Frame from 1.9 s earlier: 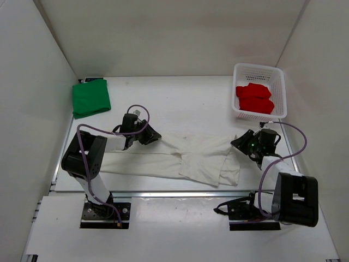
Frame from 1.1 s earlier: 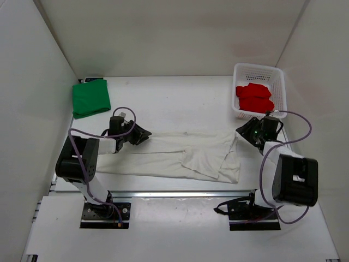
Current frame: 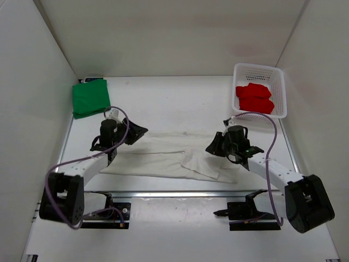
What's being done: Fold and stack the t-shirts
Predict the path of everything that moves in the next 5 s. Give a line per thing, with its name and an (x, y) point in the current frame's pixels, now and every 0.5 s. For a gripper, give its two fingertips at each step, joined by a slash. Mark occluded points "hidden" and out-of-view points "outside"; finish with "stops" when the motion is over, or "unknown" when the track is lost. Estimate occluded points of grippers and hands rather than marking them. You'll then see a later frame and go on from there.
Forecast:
white t-shirt: (170, 154) (146, 135) (140, 119) (141, 120) (146, 122) (177, 130) (186, 133) (186, 132) (185, 130) (185, 123) (185, 115)
robot's left gripper: (143, 134)/(146, 130) (140, 136)/(145, 133) (140, 141)/(146, 139) (135, 136)/(142, 133) (135, 136)/(142, 134) (143, 151)/(150, 149) (157, 172)/(164, 172) (164, 181)/(167, 181) (159, 187)/(159, 187) (165, 137)/(165, 137) (161, 121)/(162, 121)
robot's right gripper: (206, 150)/(209, 150) (174, 122)/(176, 122) (178, 94)/(183, 94) (154, 143)/(161, 142) (151, 134)/(152, 134) (201, 135)/(208, 137) (206, 162)/(213, 164) (210, 181)/(214, 182) (207, 186)/(209, 187) (212, 135)/(214, 135) (207, 115)/(208, 115)

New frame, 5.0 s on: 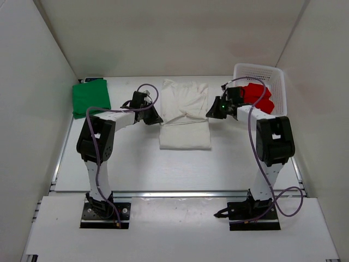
white t-shirt: (185, 115) (185, 115) (185, 115) (184, 116) (183, 117) (183, 117) (183, 117) (183, 117) (180, 130) (180, 125) (178, 118)
robot's left gripper: (161, 121)/(162, 121) (161, 116)/(167, 113) (166, 144)/(170, 141) (163, 147)/(169, 143) (155, 151)/(162, 147) (160, 149)/(164, 147) (161, 149)/(163, 148) (161, 149)/(161, 149) (148, 167)/(148, 167) (155, 109)/(155, 109) (146, 101)/(152, 97)
robot's right gripper: (207, 115)/(208, 115) (209, 108)/(210, 108) (182, 132)/(183, 132) (182, 104)/(183, 104) (206, 134)/(208, 134) (207, 144)/(212, 146) (207, 145)/(214, 147) (205, 148)/(206, 149) (202, 175)/(203, 175) (204, 103)/(206, 103) (200, 93)/(202, 94)

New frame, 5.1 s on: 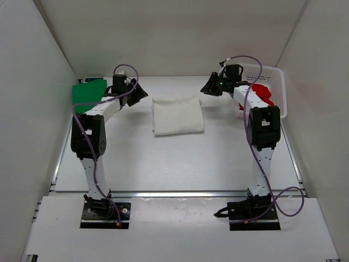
white t-shirt: (178, 116) (176, 115) (138, 104) (99, 93) (87, 95) stops
red t-shirt: (255, 99) (255, 99) (255, 99) (255, 99) (255, 99) (255, 99) (255, 99) (246, 89) (234, 76) (178, 120) (169, 146)
robot's left gripper: (140, 100)/(147, 95) (155, 118)/(161, 116) (170, 107)/(170, 107) (97, 80)/(101, 74) (98, 121)/(103, 108) (180, 127)/(193, 127) (171, 160)/(183, 162) (171, 158)/(183, 160) (155, 136)/(165, 131) (136, 135)/(143, 126) (134, 140)/(147, 134)
robot's right gripper: (201, 91)/(204, 92) (192, 105)/(199, 106) (198, 130)/(204, 131) (198, 149)/(204, 150) (195, 151)/(201, 152) (235, 92)/(237, 93) (251, 100)/(262, 103) (256, 98)/(258, 99) (239, 41)/(241, 41) (202, 82)/(204, 81) (203, 128)/(204, 128)

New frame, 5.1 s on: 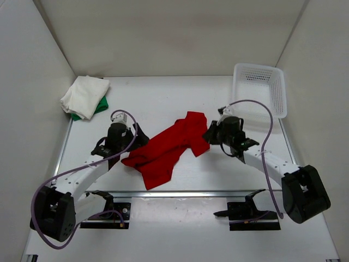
red t-shirt: (168, 149) (169, 149) (170, 145) (171, 141) stops
robot's left gripper: (134, 143)/(147, 138) (136, 157)/(145, 155) (150, 157)/(150, 157) (147, 160)/(155, 158) (158, 122)/(162, 120) (166, 95)/(172, 93) (162, 99)/(167, 97) (170, 99)/(170, 99) (164, 100)/(164, 100) (159, 89)/(167, 87) (166, 97)/(170, 97)
robot's right gripper: (202, 135)/(203, 135) (193, 155)/(203, 153) (194, 121)/(196, 121) (180, 88)/(186, 87) (192, 159)/(193, 159) (193, 159)/(196, 159) (196, 164)/(198, 164) (197, 159)/(199, 159) (188, 169)/(195, 168) (180, 166)/(186, 165) (179, 166)/(185, 165)

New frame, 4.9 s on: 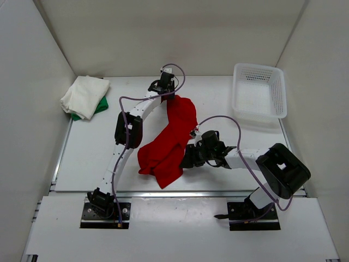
red t-shirt: (170, 142) (170, 142) (170, 125) (168, 98) (164, 91) (165, 104) (166, 116) (167, 120) stops
robot's left gripper: (165, 97)/(171, 96) (171, 97)/(171, 97) (153, 90)/(153, 90) (125, 40)/(125, 40) (107, 96)/(107, 96) (109, 141)/(113, 137) (113, 152)/(118, 145) (115, 148)/(117, 145) (117, 145)/(117, 145) (122, 128)/(122, 128) (124, 129)/(124, 129)
robot's right gripper: (179, 166)/(185, 165) (179, 165)/(183, 164) (187, 152)/(188, 152) (197, 47)/(198, 47) (212, 129)/(213, 129) (221, 147)/(224, 148) (207, 154)/(210, 154) (207, 152)/(210, 151) (211, 148)/(215, 149) (225, 139)/(233, 143) (226, 137)/(231, 140)

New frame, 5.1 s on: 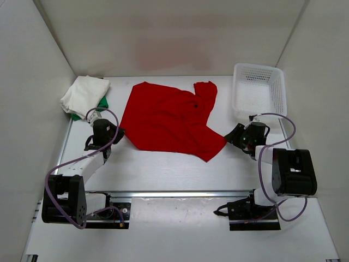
red t-shirt: (168, 120) (173, 118) (176, 110) (170, 116) (165, 122) (175, 77) (177, 79) (171, 118) (172, 128) (172, 127) (172, 123)
robot's left gripper: (124, 129)/(124, 129) (124, 129)/(124, 129) (108, 79)/(108, 79) (85, 37)/(85, 37) (110, 78)/(110, 78) (90, 26)/(90, 26) (103, 83)/(103, 83) (111, 145)/(111, 145) (108, 146)/(108, 146) (113, 139)/(113, 139) (109, 117)/(109, 117)
robot's right gripper: (225, 137)/(230, 140) (223, 140)/(224, 141) (235, 94)/(237, 94) (236, 46)/(238, 45) (224, 63)/(226, 62) (247, 12)/(249, 12) (228, 91)/(230, 90) (220, 152)/(222, 152) (217, 173)/(218, 173) (225, 141)/(226, 142) (221, 114)/(222, 115)

